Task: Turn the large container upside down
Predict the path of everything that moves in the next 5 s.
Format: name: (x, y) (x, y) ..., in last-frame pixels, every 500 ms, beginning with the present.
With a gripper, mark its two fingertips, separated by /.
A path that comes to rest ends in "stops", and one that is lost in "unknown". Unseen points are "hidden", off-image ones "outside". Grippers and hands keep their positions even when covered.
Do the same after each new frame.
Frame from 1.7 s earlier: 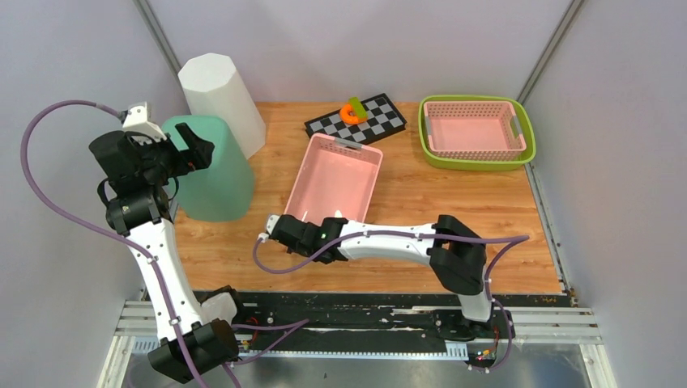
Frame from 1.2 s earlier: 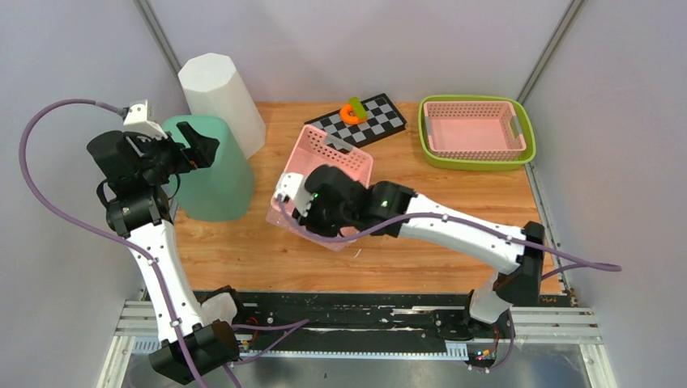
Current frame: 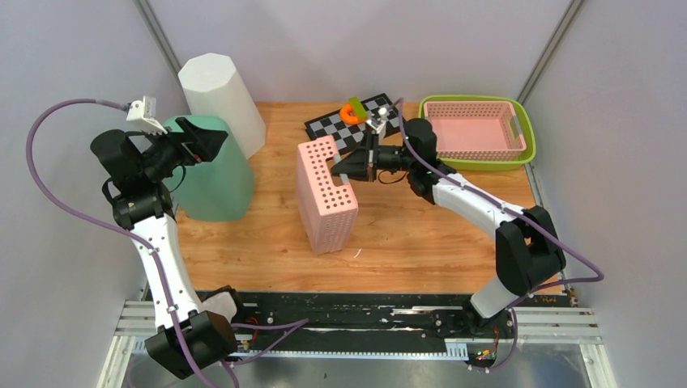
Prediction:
pink perforated basket: (327, 195) (340, 186) (348, 181) (346, 182) (348, 183) (348, 186) (348, 189) (346, 196) (347, 201) (349, 206) (343, 210)
robot's right gripper: (331, 171)/(331, 173) (357, 156)/(357, 157) (371, 153)/(371, 155) (374, 156)/(375, 159) (378, 161)/(380, 163) (379, 166)/(381, 169) (383, 170)/(385, 172) (384, 182)/(386, 184) (386, 193)/(389, 196) (388, 205)/(392, 208) (391, 209)/(397, 213)

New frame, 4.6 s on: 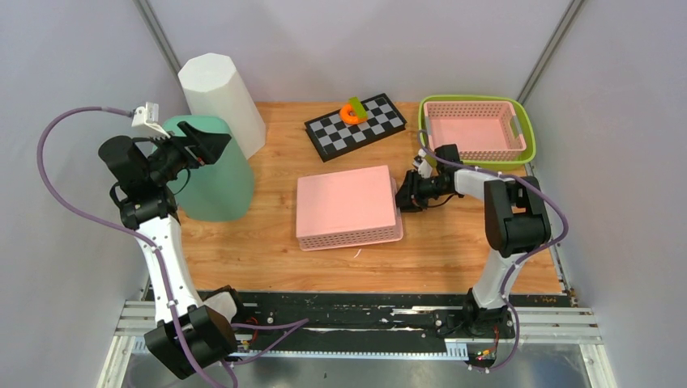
pink perforated basket: (349, 208) (341, 211) (338, 212) (338, 212) (338, 212) (338, 212) (348, 216) (365, 219) (383, 219) (394, 217) (403, 214)
robot's left gripper: (206, 138)/(228, 134) (207, 139)/(229, 136) (225, 149)/(251, 153) (253, 165)/(280, 179) (271, 179)/(294, 198) (284, 193)/(303, 210) (299, 195)/(315, 214) (338, 190)/(352, 211) (333, 179)/(344, 207) (324, 209)/(333, 237) (335, 195)/(348, 221)
robot's right gripper: (388, 206)/(392, 210) (393, 211)/(399, 214) (406, 188)/(414, 190) (418, 169)/(429, 168) (405, 172)/(416, 169) (410, 157)/(423, 151) (381, 157)/(391, 155) (389, 179)/(399, 178) (406, 178)/(416, 177) (407, 182)/(417, 182) (416, 202)/(426, 201)

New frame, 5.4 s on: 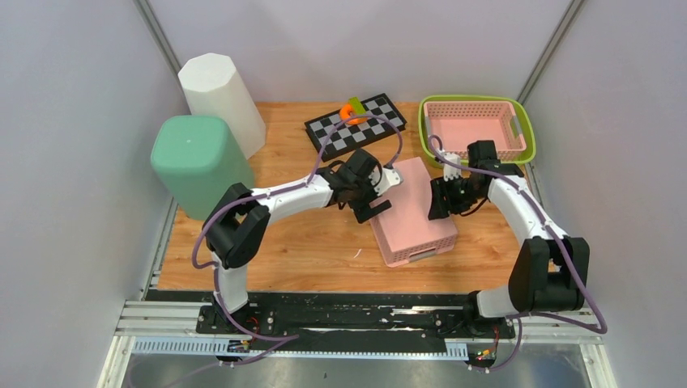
pink perforated basket: (411, 212) (417, 211) (418, 211) (418, 213) (428, 223) (453, 231) (477, 232) (490, 231) (498, 230) stops
robot's left gripper: (359, 189)/(372, 215) (371, 195)/(382, 222) (360, 173)/(375, 199) (357, 171)/(373, 196) (368, 191)/(382, 217) (397, 195)/(409, 222) (427, 198)/(437, 226) (434, 191)/(447, 218) (446, 182)/(462, 208) (445, 182)/(461, 209) (408, 140)/(430, 168)
robot's right gripper: (430, 217)/(440, 213) (438, 222)/(449, 216) (435, 186)/(448, 184) (432, 183)/(443, 184) (443, 204)/(454, 203) (469, 211)/(482, 210) (498, 213)/(512, 214) (513, 214)/(527, 216) (523, 214)/(538, 215) (530, 208)/(546, 209) (521, 159)/(539, 159)

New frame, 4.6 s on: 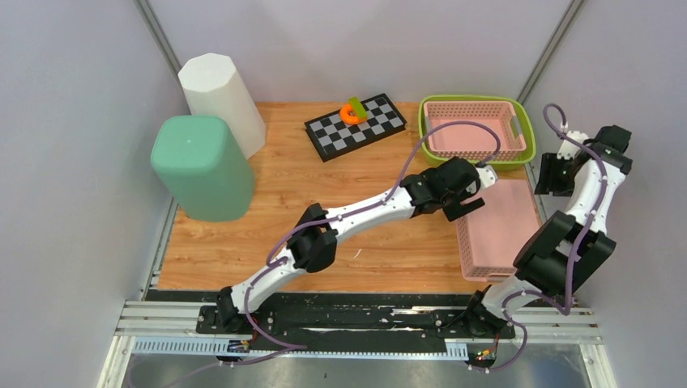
pink perforated basket: (473, 130) (473, 130) (473, 130) (473, 130) (473, 130) (473, 130) (474, 129) (475, 128) (484, 106) (483, 91) (438, 108)
robot's left gripper: (443, 179)/(459, 206) (369, 129)/(393, 155) (287, 159)/(310, 182) (278, 184)/(297, 209) (278, 189)/(297, 214) stops
robot's right gripper: (536, 193)/(552, 194) (503, 147)/(520, 146) (456, 106)/(474, 103) (430, 109)/(446, 106) (427, 122)/(441, 119) (425, 126)/(438, 125) (425, 135)/(432, 134) (428, 133)/(430, 133) (436, 107)/(438, 106) (438, 87)/(441, 87) (404, 107)/(406, 107)

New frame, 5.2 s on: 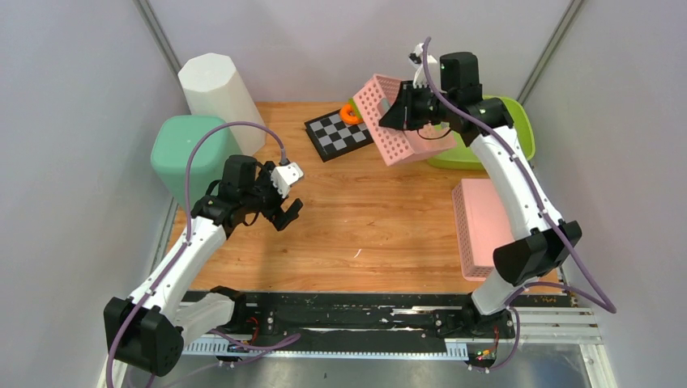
pink perforated basket: (408, 121) (362, 153) (361, 162) (366, 170) (374, 173) (385, 170) (385, 172) (384, 174) (372, 180) (361, 186) (354, 193)
robot's left gripper: (280, 189)/(299, 215) (280, 189)/(299, 214) (281, 189)/(299, 215) (281, 189)/(299, 215) (285, 190)/(302, 215) (292, 185)/(308, 208) (297, 190)/(313, 211) (301, 193)/(317, 212) (302, 193)/(318, 210) (298, 196)/(313, 203) (295, 197)/(309, 201)
robot's right gripper: (380, 122)/(382, 122) (350, 153)/(351, 153) (341, 159)/(342, 160) (348, 162)/(349, 164) (380, 144)/(381, 146) (400, 138)/(402, 144) (413, 143)/(414, 149) (412, 145)/(414, 153) (404, 155)/(406, 162) (392, 167)/(395, 174) (386, 177)/(389, 183)

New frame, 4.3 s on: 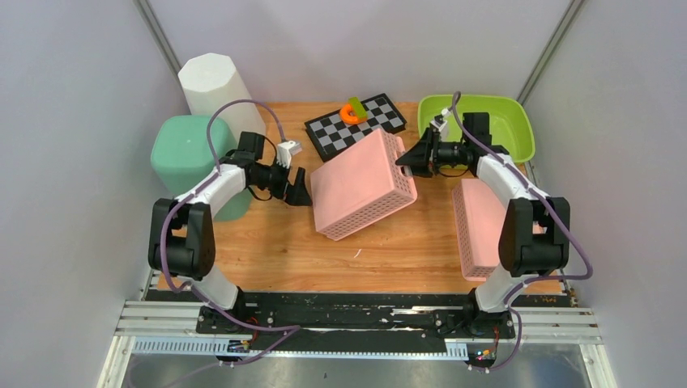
pink perforated basket: (364, 184) (356, 191) (349, 197) (345, 200) (345, 203) (343, 209) (343, 209) stops
robot's right gripper: (396, 163)/(399, 170) (386, 174)/(390, 180) (385, 181)/(388, 187) (386, 184)/(390, 191) (387, 189)/(391, 196) (389, 192)/(394, 198) (393, 185)/(400, 189) (422, 144)/(434, 144) (423, 129)/(435, 130) (415, 138)/(426, 138) (419, 143)/(422, 143)

